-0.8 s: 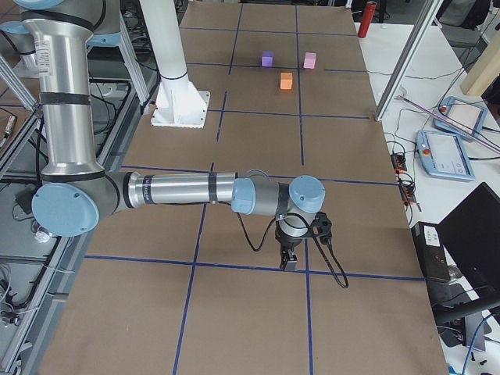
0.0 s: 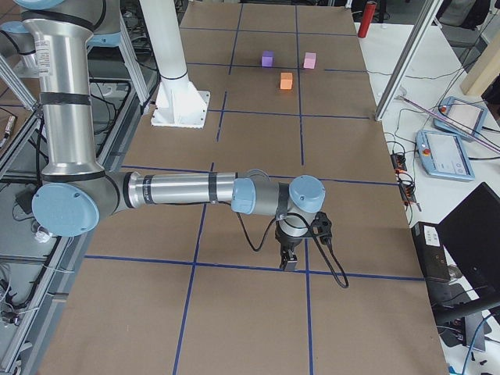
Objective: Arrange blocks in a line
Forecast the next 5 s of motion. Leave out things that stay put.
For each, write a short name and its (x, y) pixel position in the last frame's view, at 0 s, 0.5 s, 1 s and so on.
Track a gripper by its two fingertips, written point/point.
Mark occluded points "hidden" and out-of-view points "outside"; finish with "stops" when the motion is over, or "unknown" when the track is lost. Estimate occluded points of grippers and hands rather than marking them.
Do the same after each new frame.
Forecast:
orange block: (286, 80) (286, 80) (286, 80) (286, 80) (286, 80) (287, 75) (289, 64) (290, 53) (289, 55) stops
right gripper: outside outside (299, 68)/(298, 62) (293, 77)/(292, 71) (287, 84)/(286, 79) (287, 79)/(287, 74) (288, 68)/(288, 63) (289, 56)/(289, 52) (288, 58)/(289, 54) (291, 53)/(292, 48) (298, 41)/(298, 36)

